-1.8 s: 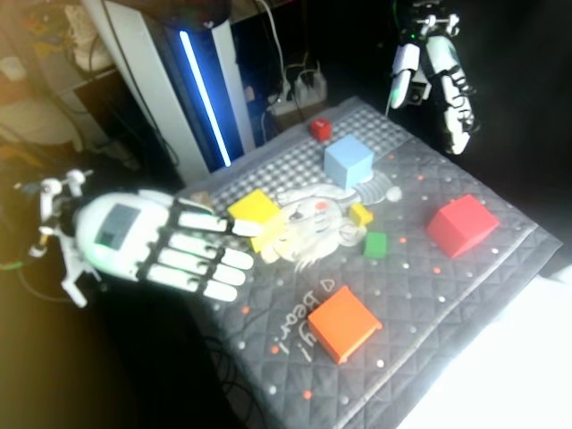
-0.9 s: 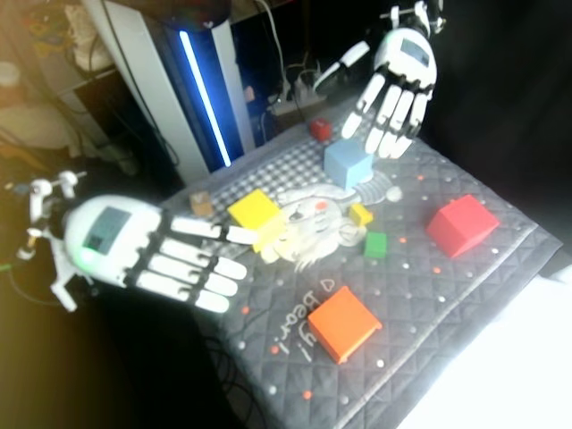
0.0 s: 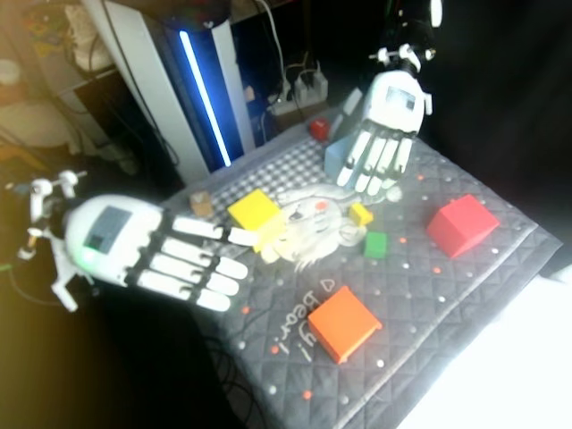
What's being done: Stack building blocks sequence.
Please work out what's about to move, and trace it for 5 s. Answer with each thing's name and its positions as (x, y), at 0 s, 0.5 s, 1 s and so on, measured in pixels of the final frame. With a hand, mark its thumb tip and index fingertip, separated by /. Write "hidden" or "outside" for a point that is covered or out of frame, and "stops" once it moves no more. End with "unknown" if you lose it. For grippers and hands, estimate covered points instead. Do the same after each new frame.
light blue cube: (349, 162) (369, 156) (430, 172) (479, 187) (480, 194) (481, 200) (479, 201) stops
left robot hand: (217, 243)/(258, 239) (217, 245)/(256, 246) (218, 245)/(257, 246) (219, 245)/(258, 246) (220, 246)/(258, 247) (221, 247)/(259, 248) (220, 247)/(259, 248) (220, 247)/(258, 249) (223, 228)/(266, 220) (232, 194)/(283, 168) (240, 198)/(295, 174)
right robot hand: (329, 139)/(341, 185) (352, 136)/(367, 176) (404, 156)/(437, 193) (446, 174)/(492, 208) (446, 180)/(492, 216) (444, 185)/(494, 224) (433, 184)/(499, 229) (422, 183)/(505, 234) (397, 156)/(486, 194) (363, 110)/(439, 124) (353, 103)/(416, 120)

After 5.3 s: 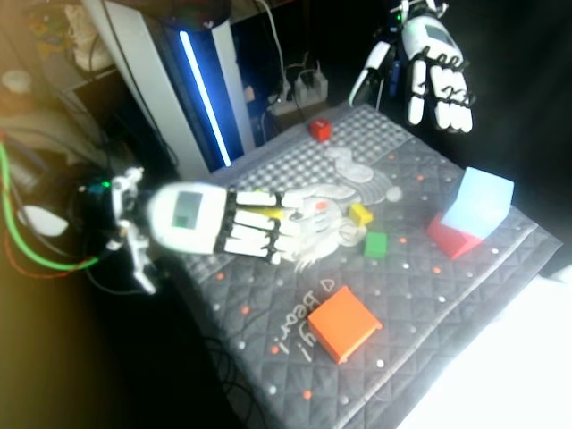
large yellow cube: (256, 219) (270, 217) (312, 241) (342, 276) (350, 296) (351, 299) (352, 302) (351, 304) (348, 305) (348, 307) (352, 312)
left robot hand: (243, 213)/(303, 200) (252, 209)/(299, 205) (287, 226)/(357, 239) (315, 258)/(400, 289) (324, 278)/(406, 316) (326, 280)/(409, 321) (328, 283)/(412, 326) (327, 285)/(414, 329) (324, 287)/(413, 330) (321, 287)/(418, 324) (320, 285)/(430, 306)
right robot hand: (350, 105)/(414, 124) (351, 110)/(412, 130) (351, 111)/(415, 134) (349, 112)/(413, 136) stops

